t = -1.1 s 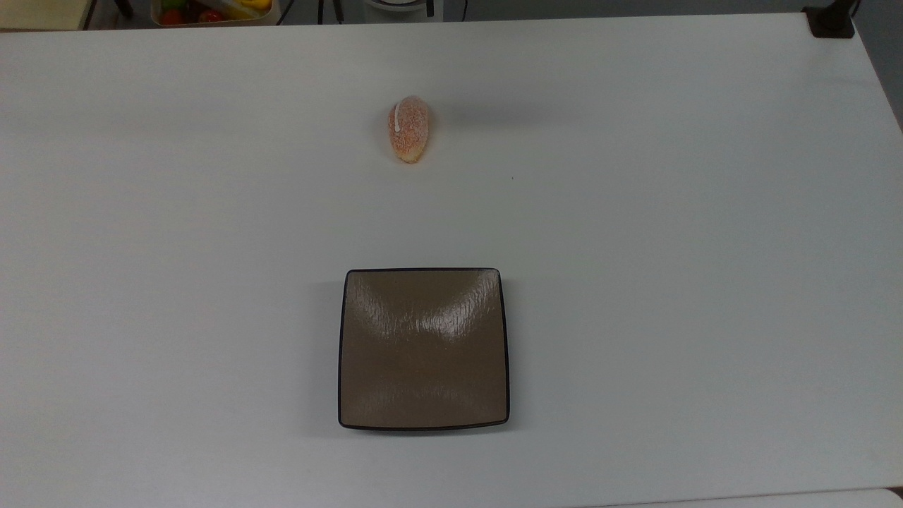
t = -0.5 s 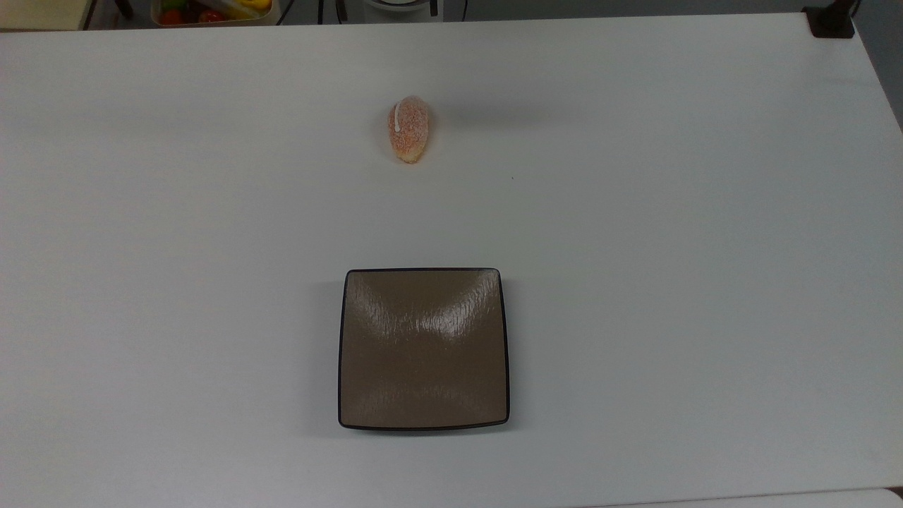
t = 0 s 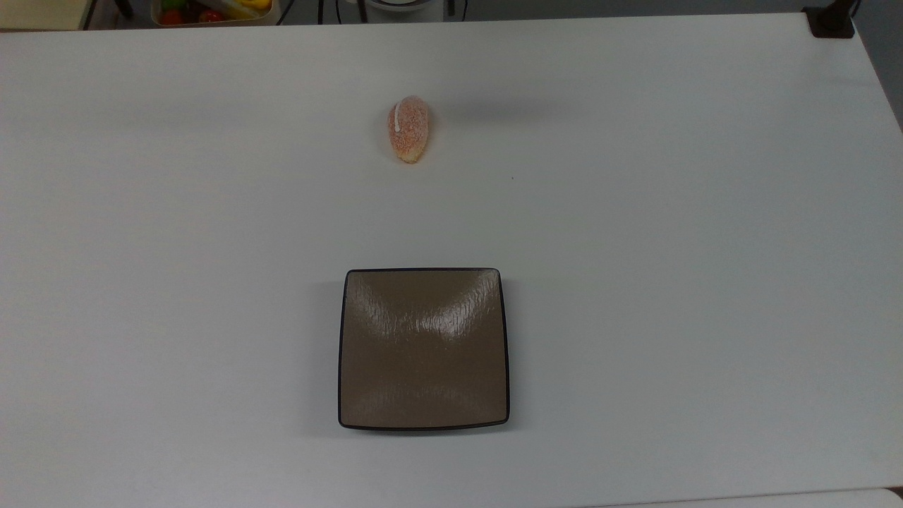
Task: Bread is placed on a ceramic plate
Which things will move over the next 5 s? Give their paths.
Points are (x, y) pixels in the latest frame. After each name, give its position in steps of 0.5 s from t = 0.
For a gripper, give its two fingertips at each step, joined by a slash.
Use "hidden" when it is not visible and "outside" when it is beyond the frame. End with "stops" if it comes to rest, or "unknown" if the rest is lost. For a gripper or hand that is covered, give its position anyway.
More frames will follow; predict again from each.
gripper: (366, 17)/(445, 11) outside (409, 7)/outside (401, 41)/(459, 33) (393, 84)/(449, 77) (391, 111)/(446, 105) (390, 125)/(440, 119) (402, 127)/(424, 125) (402, 129)/(420, 127) (402, 135)/(421, 133) (393, 137)/(415, 136)

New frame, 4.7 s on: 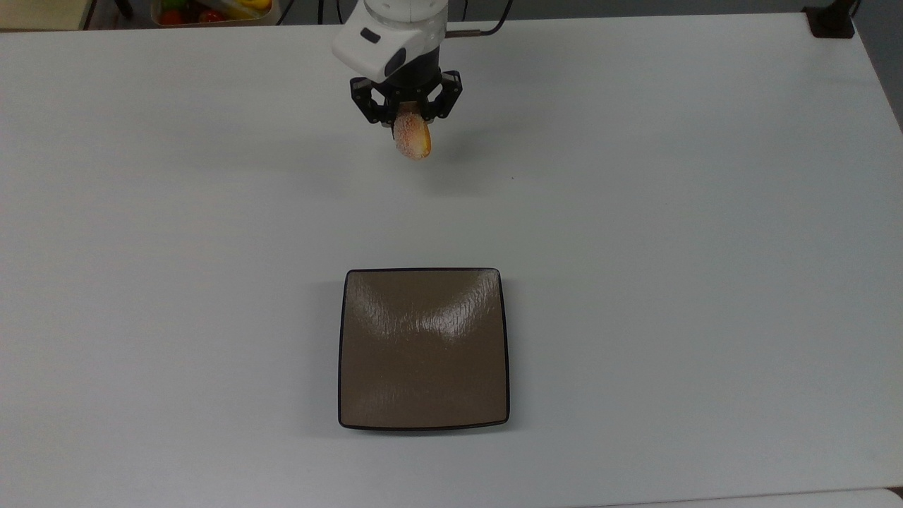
sesame bread roll: (411, 127) (392, 140) (373, 181) (372, 240) (392, 290) (390, 324) (388, 344) (394, 362) (406, 364) stops
gripper: (395, 136)/(416, 134) (383, 143)/(407, 142) (346, 191)/(371, 194) (346, 247)/(371, 256) (368, 297)/(391, 307) (363, 338)/(387, 348) (360, 342)/(397, 358) (353, 334)/(415, 359) (386, 331)/(452, 356) (373, 210)/(448, 250) (370, 4)/(438, 42)

